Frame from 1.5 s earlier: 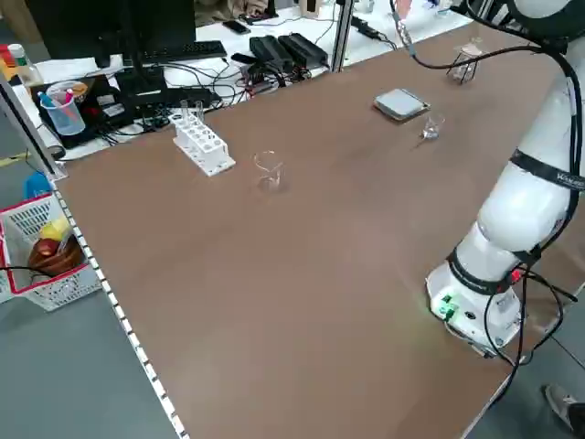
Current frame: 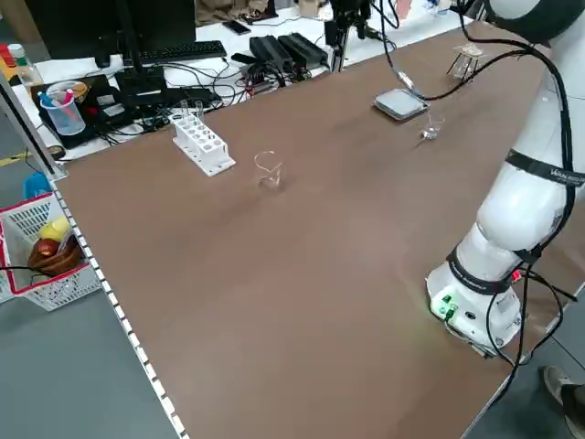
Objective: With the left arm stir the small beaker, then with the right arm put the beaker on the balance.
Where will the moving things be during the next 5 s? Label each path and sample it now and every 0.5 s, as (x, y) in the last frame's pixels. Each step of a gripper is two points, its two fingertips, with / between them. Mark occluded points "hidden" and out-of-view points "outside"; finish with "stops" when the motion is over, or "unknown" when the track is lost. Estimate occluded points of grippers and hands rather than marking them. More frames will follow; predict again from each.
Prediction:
robot's left gripper: (361, 37)/(341, 54) (395, 63)/(379, 80) (422, 77)/(407, 92) (426, 92)/(414, 104) (429, 101)/(418, 112) (431, 107)/(422, 117) (431, 110)/(423, 118) (431, 114)/(423, 122) (434, 114)/(428, 121) stops

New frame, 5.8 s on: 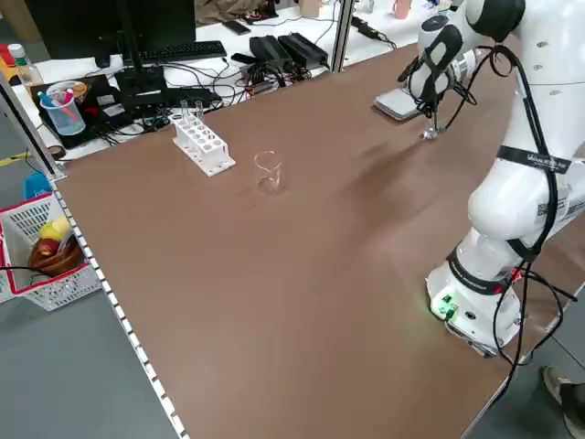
robot's left gripper: (433, 112)/(428, 117) (432, 111)/(428, 116) (431, 110)/(428, 115) (431, 111)/(428, 114) (430, 111)/(429, 112) (430, 109)/(429, 111) (430, 108)/(429, 110) (434, 105)/(432, 106) stops

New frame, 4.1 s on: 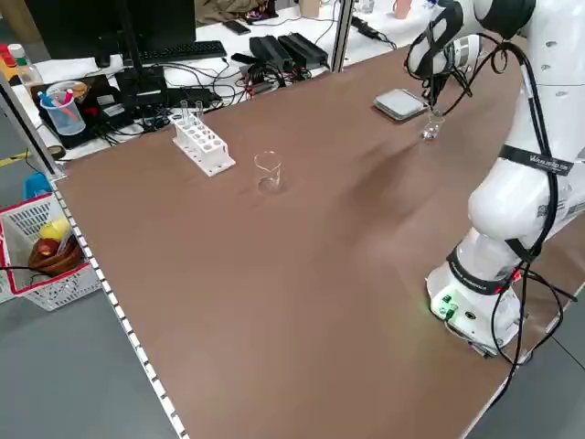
robot's left gripper: (432, 103)/(431, 104) (433, 101)/(432, 103) (433, 102)/(432, 103) (437, 102)/(436, 103) stops

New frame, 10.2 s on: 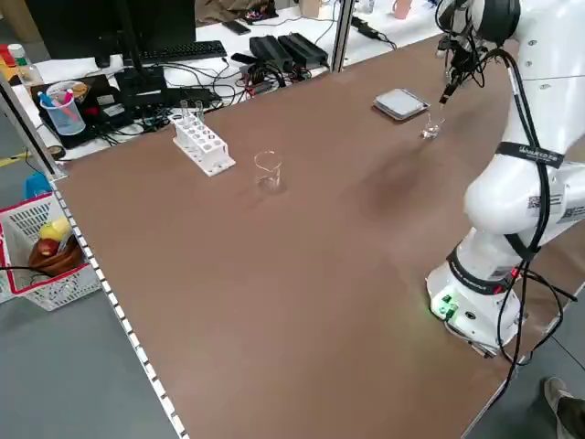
glass stirring rod: (438, 116) (438, 114) (438, 111) (437, 101) (436, 92) (410, 92) (366, 98) (322, 104) (303, 121) (284, 138) (265, 155)
robot's left gripper: (442, 102)/(442, 103) (440, 100)/(439, 100) (442, 97)/(441, 98) (447, 86)/(446, 87) (448, 80)/(448, 81) (413, 71)/(413, 72) (365, 72)/(364, 73) (323, 87)/(321, 88) (277, 114)/(275, 115) (263, 136)/(262, 137) (263, 135)/(261, 137)

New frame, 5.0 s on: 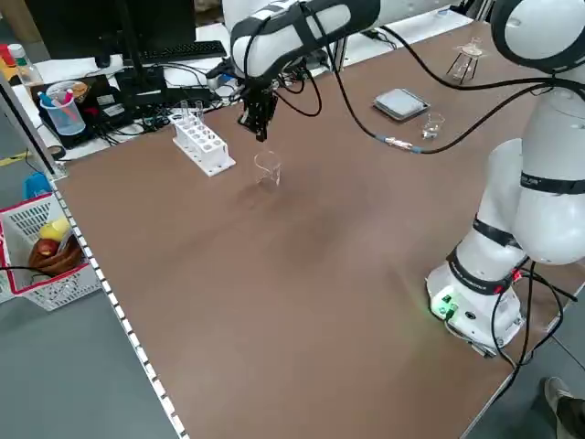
robot's left gripper: (263, 135)/(261, 137) (257, 125)/(256, 126) (260, 123)/(259, 124) (263, 134)/(261, 135) (263, 141)/(261, 143) (264, 147)/(262, 149) (264, 147)/(260, 151) (262, 147)/(258, 151) (262, 148)/(257, 153) (260, 144)/(255, 149) (264, 103)/(254, 111)
robot's right gripper: outside (463, 2)/(476, 10) (450, 29)/(464, 38) (443, 50)/(458, 58) (442, 69)/(458, 80) (448, 92)/(466, 103) (446, 101)/(464, 111) (439, 103)/(456, 113) (437, 106)/(454, 117) (432, 107)/(448, 118) (431, 112)/(448, 122)

